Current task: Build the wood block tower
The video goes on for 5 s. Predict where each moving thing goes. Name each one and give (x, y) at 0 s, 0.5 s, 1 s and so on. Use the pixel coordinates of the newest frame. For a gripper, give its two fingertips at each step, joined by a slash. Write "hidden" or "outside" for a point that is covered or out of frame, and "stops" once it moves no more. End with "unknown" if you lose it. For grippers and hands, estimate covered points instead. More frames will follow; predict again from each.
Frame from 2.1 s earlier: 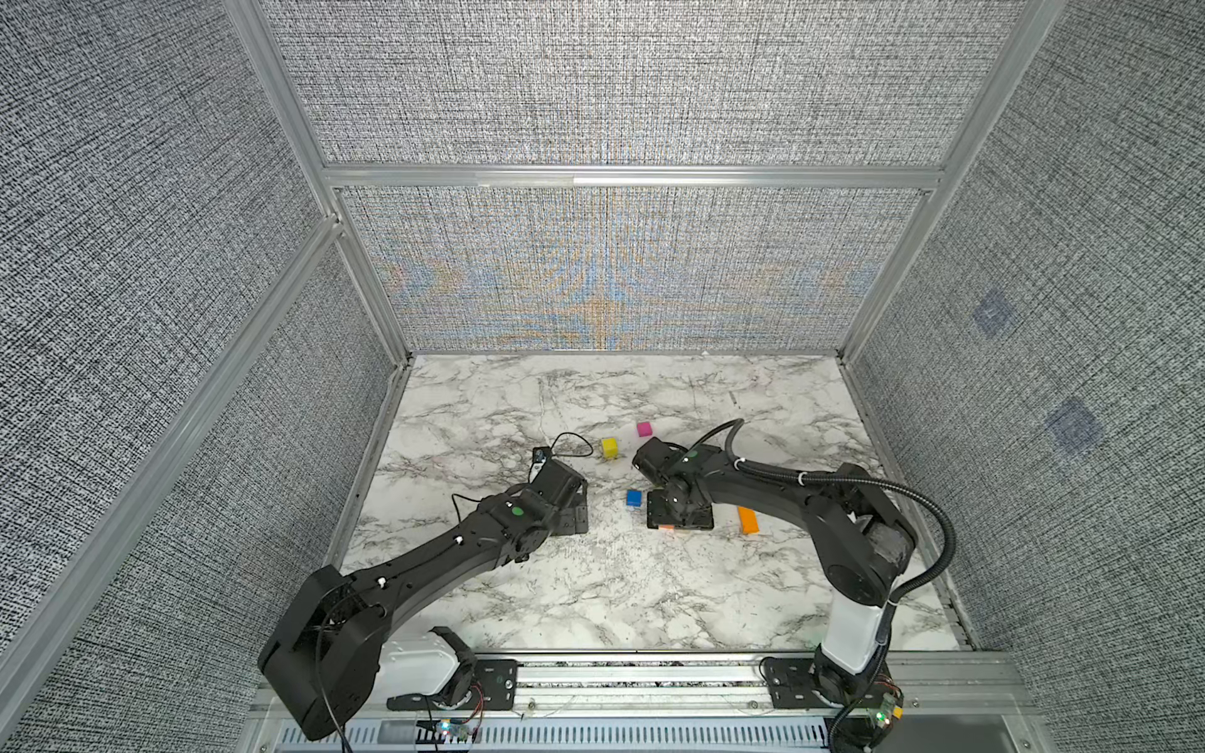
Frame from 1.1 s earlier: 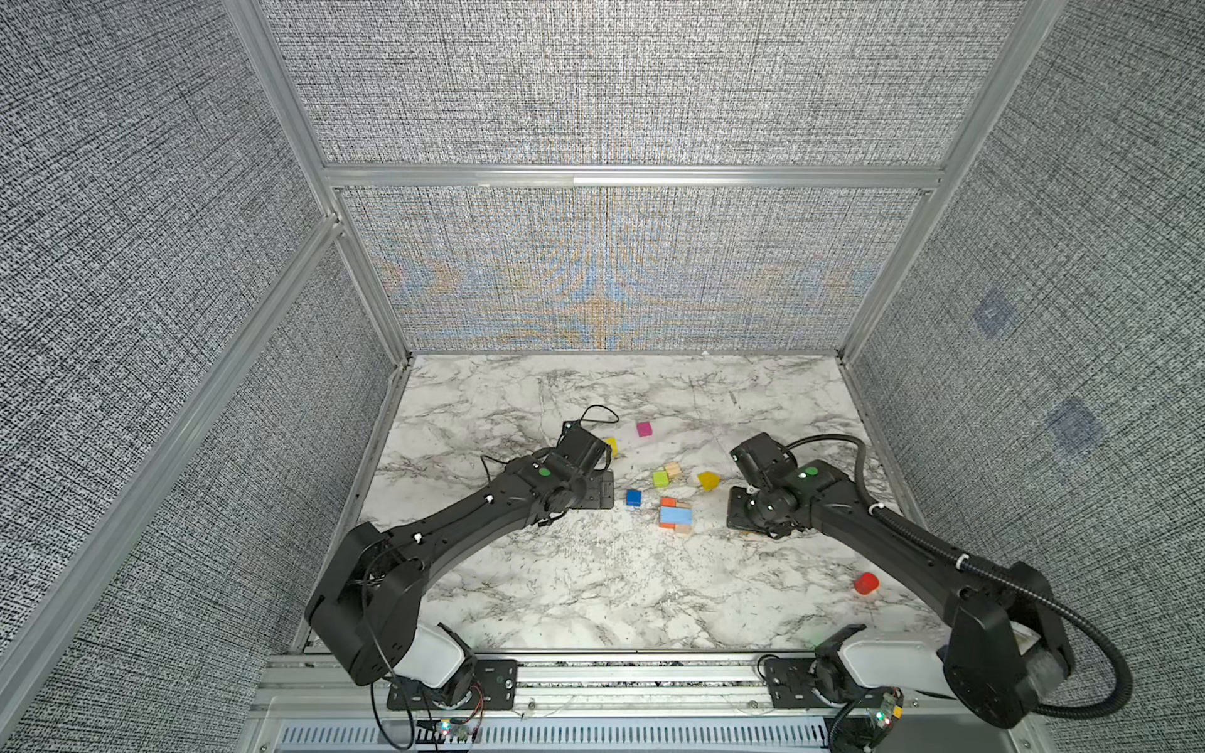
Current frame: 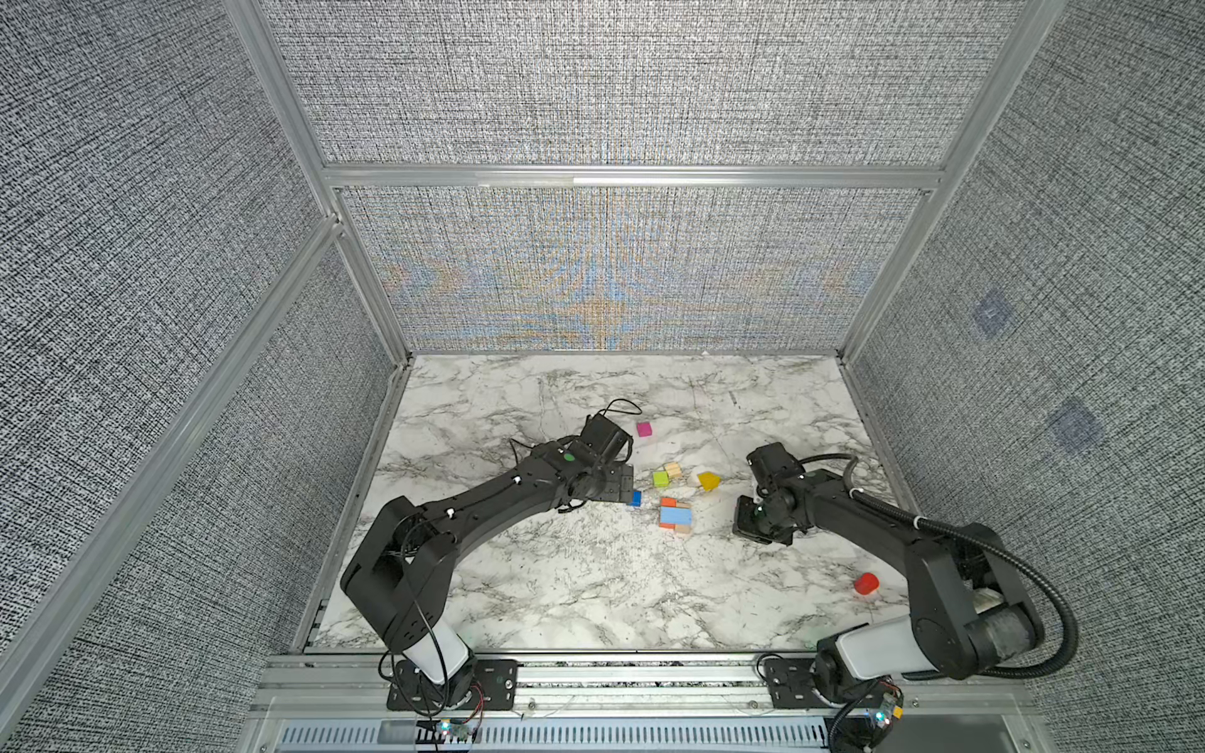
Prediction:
robot's left gripper: (578, 482)/(625, 485) (579, 483)/(625, 486) (579, 483)/(626, 486) (573, 486)/(620, 489) (565, 491)/(613, 495) (564, 493)/(611, 498) (566, 491)/(612, 495) (563, 493)/(610, 498) (562, 492)/(609, 496) (556, 494)/(603, 498) (546, 500)/(595, 503)
robot's right gripper: (742, 533)/(743, 534) (758, 527)/(759, 528) (764, 514)/(765, 515) (750, 507)/(785, 515) (741, 510)/(782, 518) (736, 510)/(775, 517) (738, 510)/(768, 516) (736, 513)/(766, 518) (737, 506)/(765, 511) (720, 491)/(748, 493) (692, 491)/(720, 491)

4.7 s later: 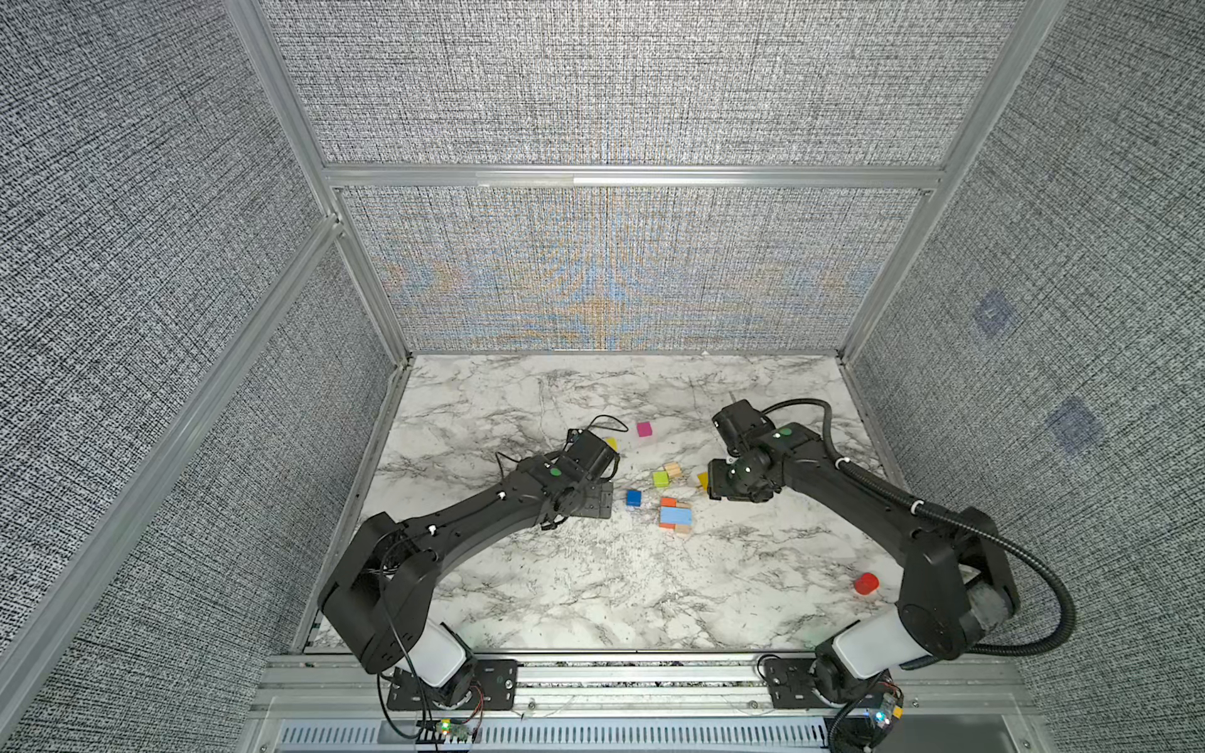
robot's left gripper: (553, 496)/(601, 499) (543, 503)/(591, 506) (535, 509)/(583, 511) (526, 511)/(575, 511) (523, 511)/(571, 510) (522, 512)/(571, 510) (522, 510)/(570, 509) (522, 509)/(570, 507) (522, 509)/(570, 508) (523, 508)/(571, 506) (535, 495)/(580, 495)
robot's right gripper: (718, 489)/(746, 492) (683, 491)/(711, 491) (675, 495)/(702, 496) (666, 495)/(693, 497) (665, 499)/(691, 501) (663, 503)/(693, 505) (661, 503)/(694, 505) (657, 504)/(693, 505) (659, 506)/(693, 506) (660, 506)/(693, 505) (664, 488)/(702, 487)

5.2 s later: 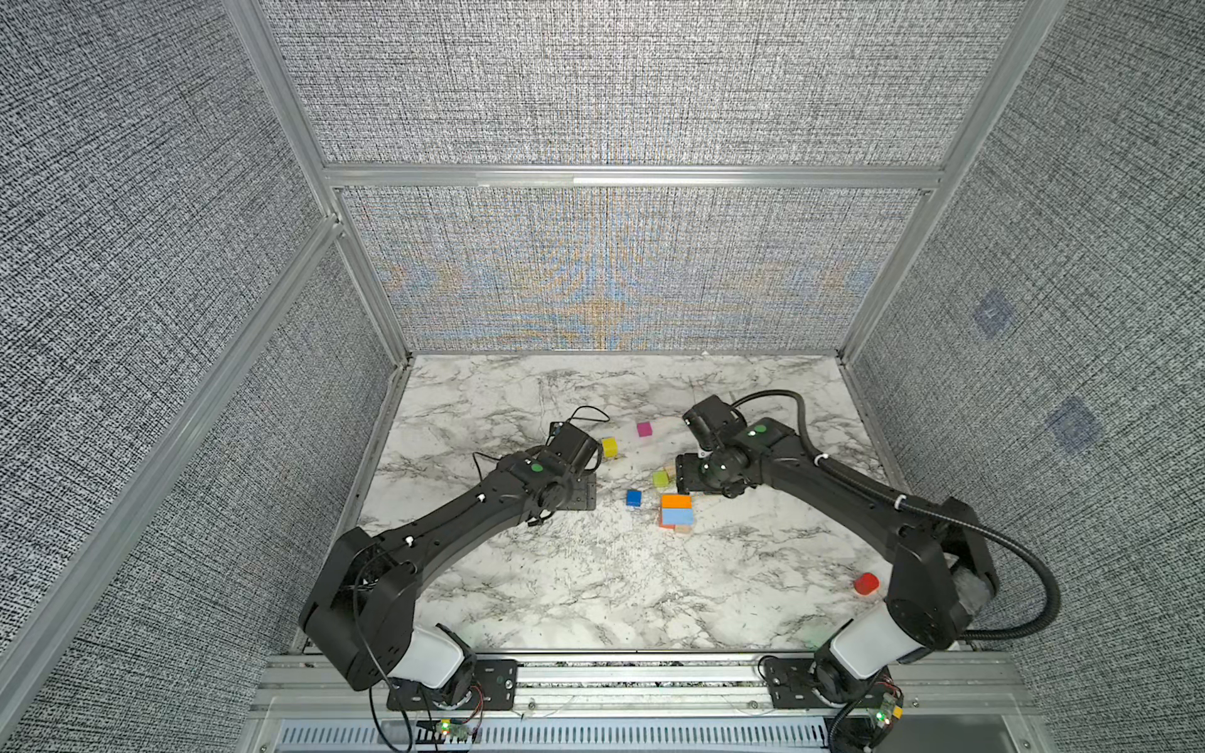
robot's left gripper: (543, 490)/(586, 491) (556, 472)/(603, 473) (568, 449)/(611, 450) (568, 450)/(610, 450) (577, 442)/(616, 441) (578, 438)/(617, 436) (553, 453)/(596, 450) (543, 476)/(586, 469) (534, 489)/(578, 482) stops
robot's right gripper: (679, 483)/(713, 483) (716, 490)/(746, 493) (728, 487)/(762, 496) (744, 486)/(781, 499) (747, 483)/(784, 496) (720, 461)/(748, 467) (673, 463)/(689, 462) (654, 470)/(679, 468) (646, 479)/(671, 477) stops

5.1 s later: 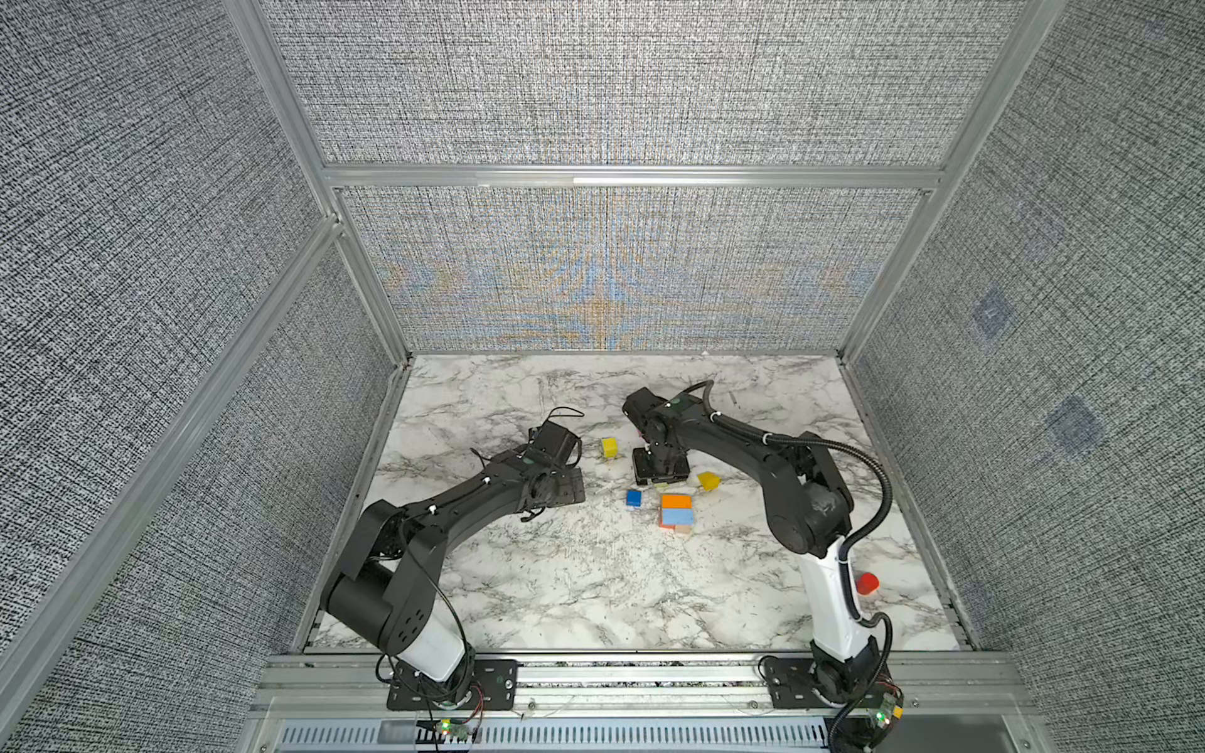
lime green cube: (661, 478) (660, 479) (659, 480) (659, 482) (659, 482) (665, 476) (682, 493) (680, 504) stops
robot's right gripper: (643, 483)/(668, 480) (643, 480)/(668, 478) (645, 478)/(669, 474) (647, 480)/(667, 475) (651, 478)/(663, 475) (655, 471)/(669, 469) (673, 487)/(688, 486) (673, 497)/(688, 497) stops

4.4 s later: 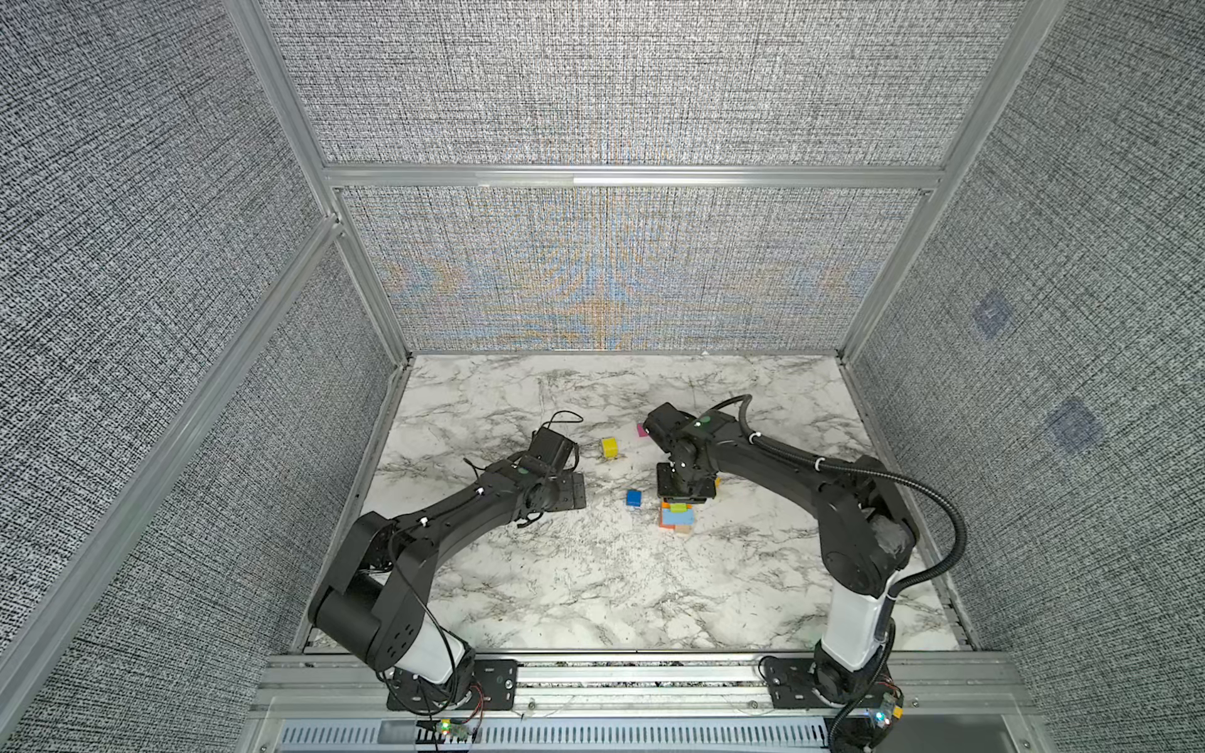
robot's left gripper: (533, 498)/(578, 493) (531, 500)/(577, 495) (531, 501)/(576, 496) (532, 497)/(578, 492) (556, 484)/(598, 482) (582, 485)/(623, 487) (607, 485)/(640, 487) (615, 494)/(644, 498) (621, 497)/(643, 500) stops
robot's right gripper: (671, 499)/(685, 499) (668, 499)/(683, 499) (670, 500)/(685, 500) (663, 497)/(693, 497) (672, 486)/(711, 486) (694, 479)/(739, 483) (707, 482)/(750, 488) stops

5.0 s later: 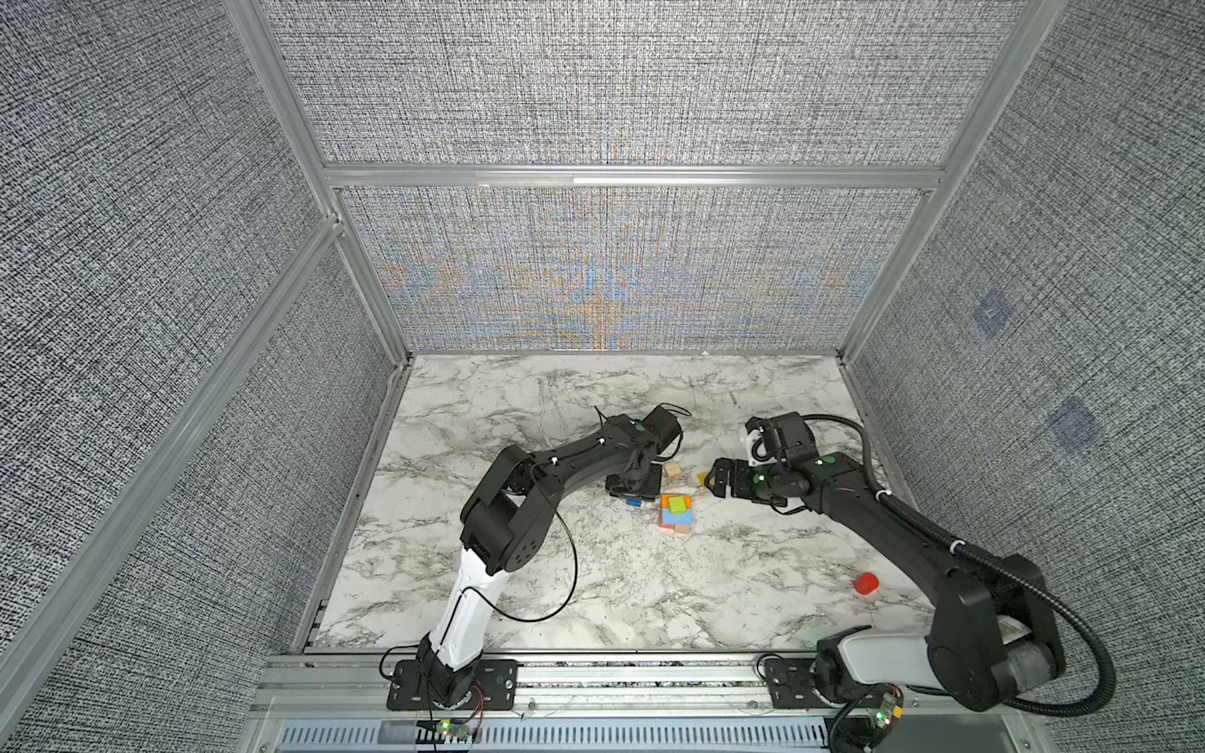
dark blue cube: (635, 499) hidden hidden hidden hidden (674, 489) (677, 498) stops
robot's left gripper: (626, 494)/(646, 497) (627, 497)/(643, 499) (631, 492)/(644, 494) (636, 482)/(649, 483) (652, 478)/(666, 480) (666, 486)/(681, 488) (672, 498)/(687, 500) (670, 501)/(684, 502) (673, 498)/(687, 499) stops
robot's right gripper: (706, 482)/(747, 489) (706, 481)/(748, 488) (707, 481)/(749, 488) (710, 479)/(752, 488) (731, 478)/(772, 496) (741, 475)/(780, 497) stops

